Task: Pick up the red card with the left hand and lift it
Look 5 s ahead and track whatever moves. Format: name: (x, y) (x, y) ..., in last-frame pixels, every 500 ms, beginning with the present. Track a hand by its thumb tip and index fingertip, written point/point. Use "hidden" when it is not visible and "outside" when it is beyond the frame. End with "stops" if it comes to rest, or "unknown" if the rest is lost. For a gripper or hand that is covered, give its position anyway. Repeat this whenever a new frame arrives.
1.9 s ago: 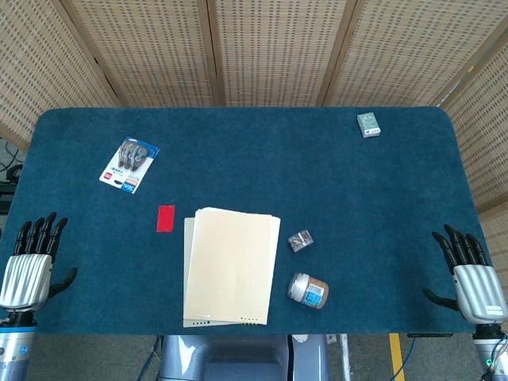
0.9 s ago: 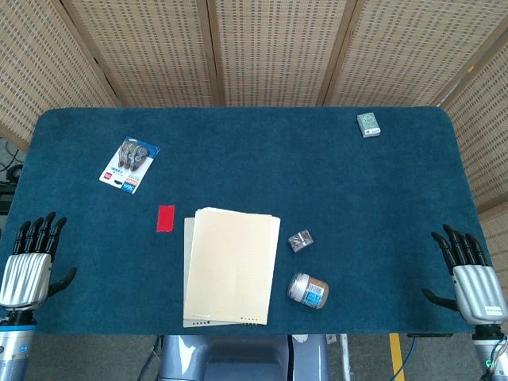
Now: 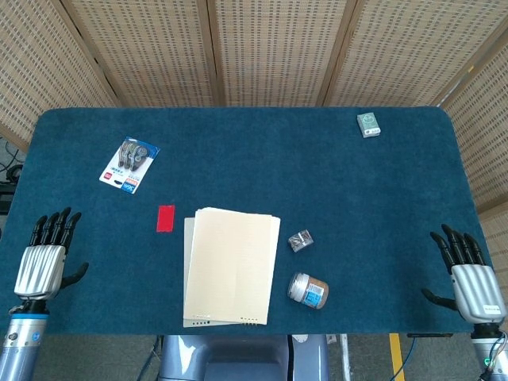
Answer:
left robot hand: (87, 264)/(80, 213) (114, 243)/(113, 194) (143, 237)/(148, 195) (160, 235)/(168, 197) (162, 234)/(170, 195) (163, 233)/(171, 195) (161, 233)/(169, 195) (160, 232)/(169, 195) (160, 228)/(170, 191) (158, 221)/(168, 184) (155, 220)/(164, 183)

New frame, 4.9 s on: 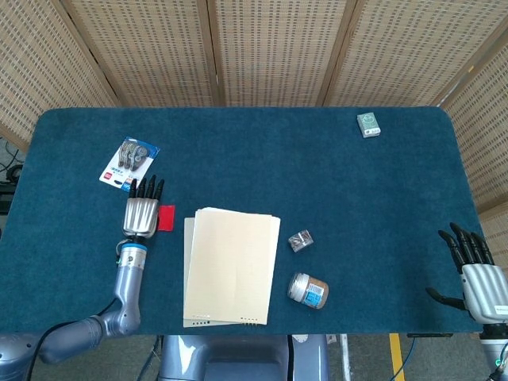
left robot hand: (153, 218)/(163, 180) (161, 228)/(169, 197) (158, 233)/(165, 208) (158, 236)/(169, 204) (158, 234)/(169, 200) (158, 233)/(170, 200) (160, 232)/(171, 198) (160, 230)/(172, 197) (162, 228)/(172, 198) (164, 224)/(171, 208) (164, 224)/(171, 210)

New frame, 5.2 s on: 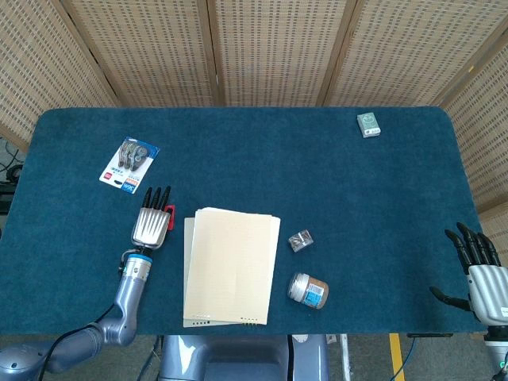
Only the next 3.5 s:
red card: (166, 217) (166, 217) (166, 214) (164, 212) (164, 203) (165, 189) (131, 223) (97, 258)
left robot hand: (164, 224)/(171, 210) (164, 222)/(171, 211) (163, 219)/(169, 210) (159, 212)/(163, 203) (157, 200)/(161, 189) (158, 189)/(157, 175) (124, 223)/(122, 194) (91, 257)/(86, 213)

